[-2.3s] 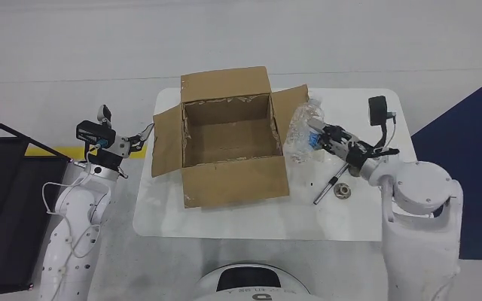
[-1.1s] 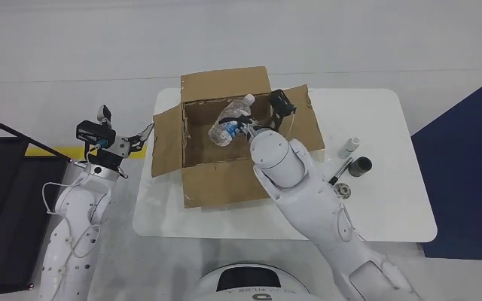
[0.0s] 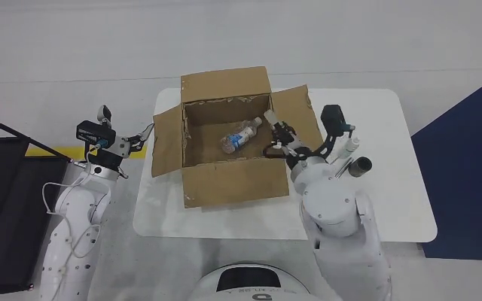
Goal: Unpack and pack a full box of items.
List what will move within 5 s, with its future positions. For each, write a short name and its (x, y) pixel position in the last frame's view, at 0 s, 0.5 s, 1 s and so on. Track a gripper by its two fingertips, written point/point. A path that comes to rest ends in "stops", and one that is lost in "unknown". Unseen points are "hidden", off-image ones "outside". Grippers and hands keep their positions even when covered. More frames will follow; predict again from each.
small white bottle: (349, 147) (349, 147) (349, 147) (349, 147) (347, 149) (347, 143) (349, 134) (303, 114) (254, 138) (251, 143) (260, 141)
robot's right gripper: (266, 110)/(289, 144) (355, 125)/(360, 163) (353, 117)/(370, 156) (354, 129)/(365, 148) (353, 136)/(361, 148) (358, 143)/(360, 146) (364, 136)/(366, 140) (322, 112)/(325, 114) (253, 141)/(257, 141) (249, 137)/(253, 138) (243, 136)/(261, 138)

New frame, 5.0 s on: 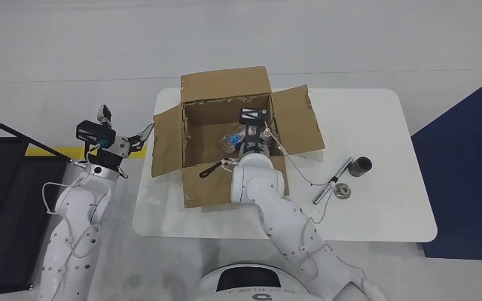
round metal flange: (342, 191) hidden (342, 191) (342, 191) (342, 191) (342, 191) (342, 191) (335, 188) (317, 170) (275, 149) (240, 143)
robot's right gripper: (243, 136)/(261, 138) (260, 116)/(307, 135) (339, 138)/(368, 171) (349, 179)/(367, 194) (345, 183)/(358, 193) (338, 184)/(352, 193) (343, 188)/(348, 191) (346, 186)/(350, 189) (323, 167)/(326, 170) (272, 138)/(274, 141) (239, 140)/(242, 143)

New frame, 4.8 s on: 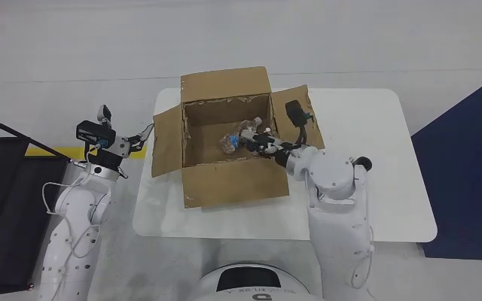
round metal flange: (243, 140) (241, 147) (245, 150) hidden hidden (251, 154) stops
metal rod: hidden (333, 181) (333, 181) (333, 181) (333, 181) (333, 181) (333, 181) (333, 181) (332, 176) (332, 169) (333, 153)
robot's right gripper: (246, 135)/(248, 137) (240, 139)/(244, 141) (244, 142)/(248, 144) (237, 134)/(256, 142) (270, 145)/(287, 153) (329, 173)/(343, 183) (329, 175)/(341, 184) (329, 176)/(340, 184) (332, 178)/(334, 179) (334, 167)/(334, 167) (339, 147)/(339, 148)

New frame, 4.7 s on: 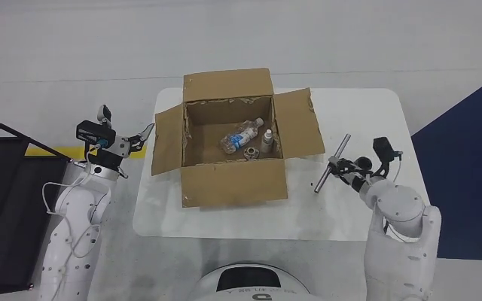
metal rod: (332, 163) (333, 146) (330, 141) (249, 137) (236, 139) (232, 140) (233, 142) (240, 140) stops
robot's right gripper: (333, 160)/(333, 161) (331, 141)/(331, 142) (328, 137)/(327, 137) (248, 133)/(249, 134) (230, 140)/(230, 140) (239, 135)/(239, 135) (235, 132)/(241, 137) (240, 115)/(252, 130) (330, 107)/(334, 139) (372, 142)/(374, 174) (365, 156)/(368, 176)

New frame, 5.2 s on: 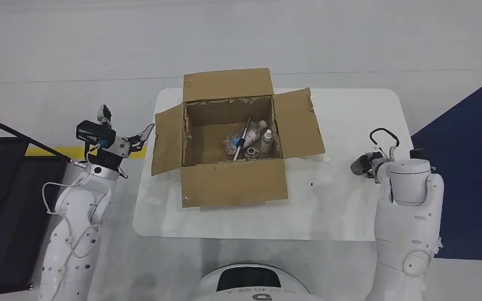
dark metal cylinder: (362, 165) (362, 165) (361, 164) (361, 163) (361, 163) (363, 159) (362, 126) (260, 111) (238, 116) (230, 123) (222, 128)
robot's right gripper: (369, 154)/(371, 173) (368, 159)/(371, 176) (367, 162)/(369, 175) (364, 165)/(367, 179) (364, 160)/(367, 174) (365, 163)/(365, 164) (369, 139)/(369, 140) (262, 116)/(262, 117) (250, 119)/(251, 120) (230, 120)/(230, 120) (227, 130)/(228, 130)

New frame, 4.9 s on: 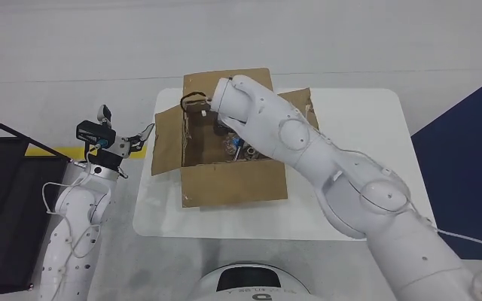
dark metal cylinder: (224, 127) (217, 132) (213, 135) (211, 139) stops
robot's left gripper: (101, 106)/(154, 125) (101, 106)/(154, 125) (101, 106)/(154, 125) (101, 106)/(154, 125) (101, 106)/(154, 125) (101, 106)/(154, 125) (102, 104)/(155, 123) (105, 102)/(155, 121) (107, 101)/(156, 118) (108, 108)/(153, 123) (105, 115)/(149, 129)
robot's right gripper: (228, 127)/(229, 128) (224, 132)/(225, 132) (219, 133)/(228, 137) (206, 111)/(221, 120) (213, 82)/(236, 104) (208, 66)/(236, 100) (240, 32)/(252, 75) (240, 32)/(252, 75) (240, 31)/(251, 75) (301, 4)/(283, 55) (349, 38)/(323, 82)

